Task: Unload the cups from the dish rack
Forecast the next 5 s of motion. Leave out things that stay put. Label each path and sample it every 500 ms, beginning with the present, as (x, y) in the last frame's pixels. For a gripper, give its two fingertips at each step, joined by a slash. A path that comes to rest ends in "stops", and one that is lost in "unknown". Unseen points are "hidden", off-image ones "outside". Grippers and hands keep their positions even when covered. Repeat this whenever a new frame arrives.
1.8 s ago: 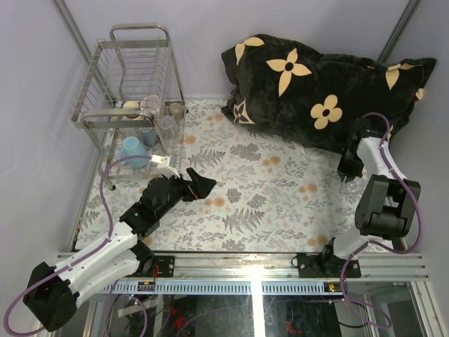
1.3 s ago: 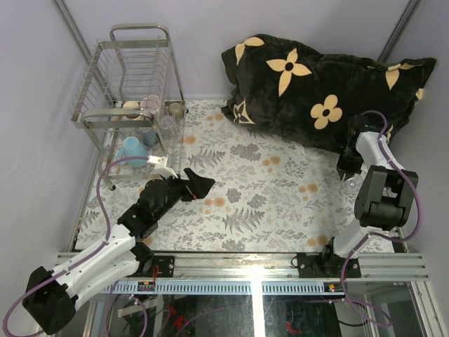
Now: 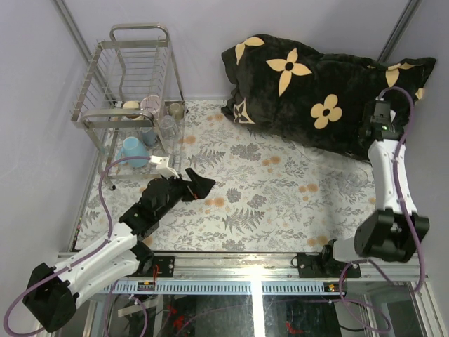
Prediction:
robot's left gripper: (197, 182)/(215, 181) (187, 178)/(207, 174) (176, 180)/(197, 170) (157, 180)/(179, 167) (134, 192)/(155, 175) (127, 185)/(147, 168) (125, 173)/(147, 160) (126, 172)/(149, 161) (126, 170)/(148, 159) (121, 166)/(142, 154) (125, 162)/(146, 150)
robot's right gripper: (353, 155)/(364, 159) (328, 145)/(339, 150) (314, 131)/(325, 134) (300, 122)/(311, 125) (281, 131)/(292, 133) (280, 143)/(291, 144) (280, 147)/(291, 147) (281, 147)/(292, 147) (282, 148)/(293, 148) (282, 152)/(293, 152) (284, 159)/(295, 159)

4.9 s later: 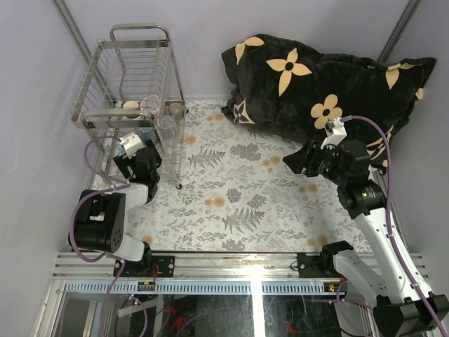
robot's left gripper: (125, 163)/(145, 151) (126, 160)/(146, 149) (124, 155)/(144, 144) (126, 153)/(143, 143) (126, 156)/(143, 146) (127, 161)/(145, 150) (133, 159)/(150, 148) (136, 162)/(152, 150) (137, 161)/(152, 149) (136, 159)/(150, 145) (134, 159)/(148, 145)
robot's right gripper: (284, 158)/(295, 158) (285, 164)/(296, 164) (284, 164)/(295, 164) (284, 164)/(295, 164) (284, 163)/(295, 163) (285, 164)/(296, 163) (286, 167)/(296, 166) stops

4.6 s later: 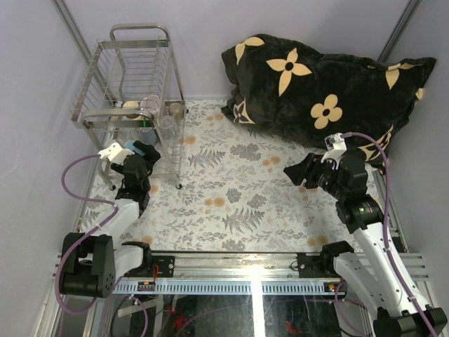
light blue mug: (138, 151) (135, 153) (134, 158) (137, 167) (141, 175) (145, 183) (148, 183) stops
robot's left gripper: (136, 159)/(150, 145) (133, 159)/(147, 145) (135, 166)/(148, 152) (137, 173)/(149, 159) (141, 181)/(150, 166) (147, 188)/(155, 173) (154, 188)/(159, 173) stops
robot's right gripper: (285, 169)/(295, 169) (284, 170)/(294, 169) (282, 169)/(292, 168) (276, 165)/(285, 165) (262, 166)/(270, 165) (228, 179)/(233, 177) (206, 184)/(209, 182) (190, 181)/(193, 179) (178, 186)/(181, 184) (171, 188)/(174, 185) (164, 185)/(167, 183)

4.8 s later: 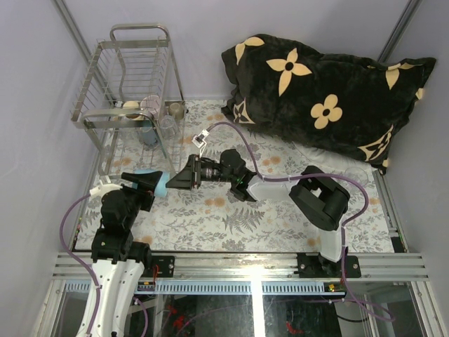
light blue mug: (152, 183) (151, 182) (151, 181) (151, 179) (154, 179) (162, 182) (183, 184) (223, 177) (285, 158) (312, 160) (324, 166)
robot's left gripper: (157, 188)/(162, 173) (157, 187)/(161, 172) (156, 187)/(162, 172) (156, 185)/(161, 170) (158, 185)/(163, 170) (160, 187)/(168, 171) (157, 187)/(168, 173) (149, 180)/(165, 166) (146, 178)/(165, 165) (147, 174)/(168, 164) (151, 174)/(173, 165)
robot's right gripper: (166, 184)/(168, 182) (162, 185)/(165, 184) (159, 186)/(160, 186) (159, 185)/(159, 185) (162, 186)/(162, 186) (171, 187)/(171, 187) (190, 189)/(190, 189) (226, 180)/(226, 180) (282, 153)/(282, 153) (304, 157)/(304, 157) (314, 165)/(314, 165)

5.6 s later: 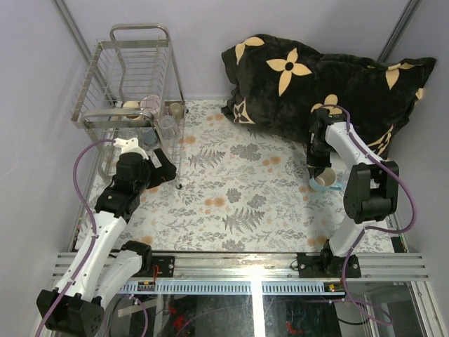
robot's left gripper: (152, 174)/(175, 167) (152, 174)/(175, 167) (146, 172)/(169, 163) (136, 182)/(158, 168) (131, 178)/(151, 163) (133, 167)/(152, 153) (133, 153)/(152, 140) (133, 140)/(151, 127) (136, 141)/(154, 129) (137, 139)/(155, 127) (138, 135)/(152, 125)
robot's right gripper: (313, 178)/(313, 178) (309, 177)/(317, 178) (309, 153)/(319, 155) (295, 147)/(305, 150) (290, 142)/(300, 144) (290, 144)/(299, 146) (288, 151)/(298, 154) (284, 154)/(294, 156) (282, 156)/(292, 158) (281, 162)/(291, 163) (281, 161)/(291, 163)

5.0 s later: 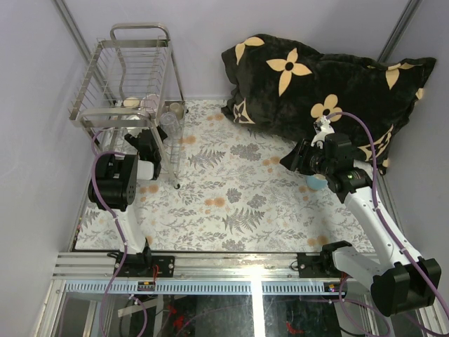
robot's left gripper: (138, 135)/(152, 125) (138, 136)/(151, 127) (137, 138)/(150, 129) (137, 139)/(149, 130) (138, 136)/(150, 127) (138, 135)/(150, 126) (137, 139)/(149, 130) (136, 143)/(148, 135) (135, 148)/(147, 140) stops

